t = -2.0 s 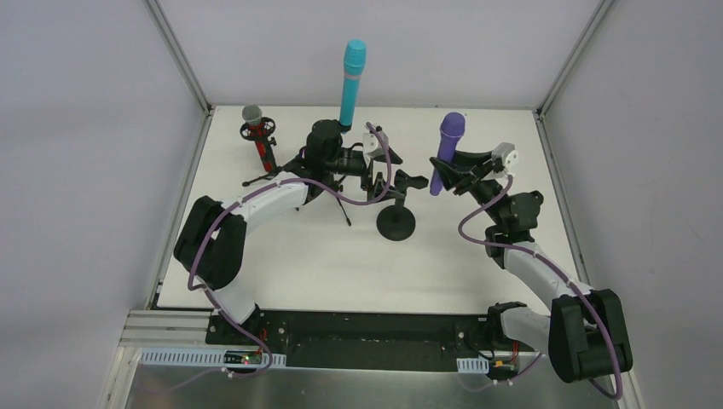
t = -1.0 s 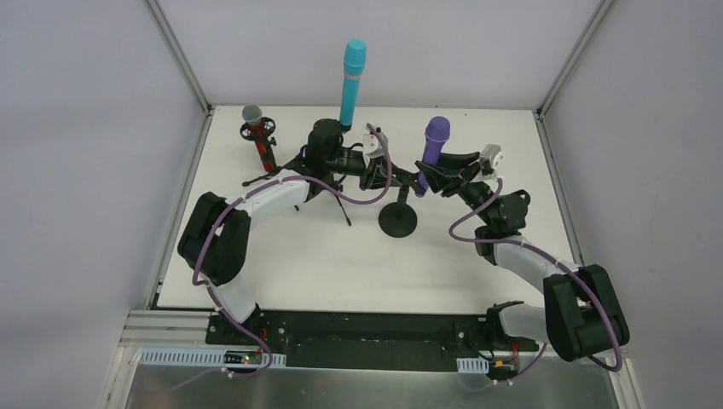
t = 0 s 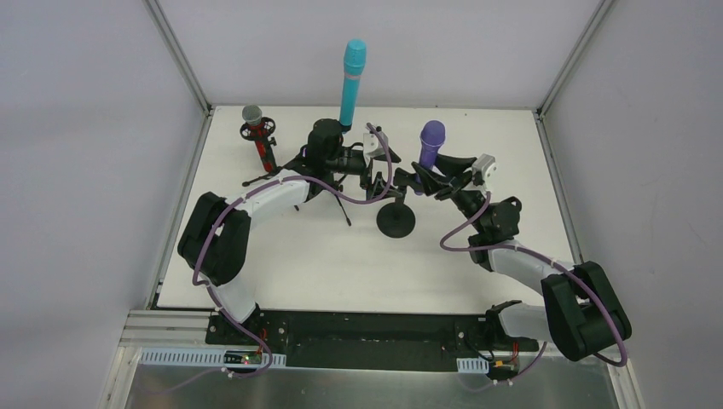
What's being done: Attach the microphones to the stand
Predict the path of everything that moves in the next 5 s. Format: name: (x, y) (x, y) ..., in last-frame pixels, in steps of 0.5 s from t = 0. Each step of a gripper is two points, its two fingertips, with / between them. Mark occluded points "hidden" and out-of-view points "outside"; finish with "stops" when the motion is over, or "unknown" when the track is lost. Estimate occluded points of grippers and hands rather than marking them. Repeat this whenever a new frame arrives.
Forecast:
purple microphone: (429, 155) (429, 155) (429, 155) (429, 155) (429, 155) (429, 158) (435, 169) (448, 187) (453, 183) (455, 175) (456, 169)
black round-base microphone stand: (399, 208) (399, 208) (399, 208) (399, 208) (399, 208) (399, 209) (402, 218) (408, 235) (408, 236) (407, 233) (406, 230)
robot's left gripper: (402, 161)/(404, 192) (400, 159)/(403, 191) (392, 162)/(399, 192) (392, 168)/(400, 194) (402, 178)/(407, 198) (411, 183)/(411, 189) (415, 194)/(415, 200) (423, 212)/(424, 218) (425, 210)/(426, 216) (423, 208)/(424, 215) (428, 192)/(429, 199)
robot's right gripper: (414, 160)/(425, 150) (409, 172)/(435, 150) (426, 197)/(453, 177) (430, 219)/(454, 204) (428, 226)/(451, 213) (427, 228)/(450, 216) (418, 234)/(440, 222) (401, 241)/(423, 223) (409, 227)/(411, 225) stops

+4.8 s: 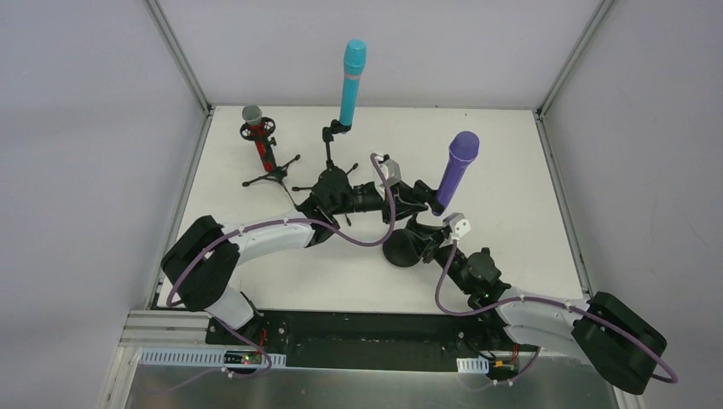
purple microphone: (456, 169) (456, 167) (456, 164) (450, 166) (449, 159) (455, 151) (454, 154) (445, 163) stops
robot's left gripper: (427, 198)/(429, 205) (426, 192)/(427, 198) (424, 188)/(426, 195) (417, 188)/(419, 195) (401, 183)/(407, 197) (380, 158)/(400, 198) (345, 170)/(373, 197) (316, 177)/(349, 193) (305, 198)/(339, 207) (291, 209)/(322, 210) (261, 202)/(293, 197)
robot's right gripper: (407, 227)/(412, 224) (405, 225)/(410, 222) (403, 222)/(407, 219) (400, 222)/(404, 219) (395, 223)/(400, 220) (396, 219)/(401, 217) (395, 220)/(401, 217) (392, 243)/(415, 232) (394, 240)/(423, 228) (411, 232)/(438, 230) (449, 201)/(474, 208)

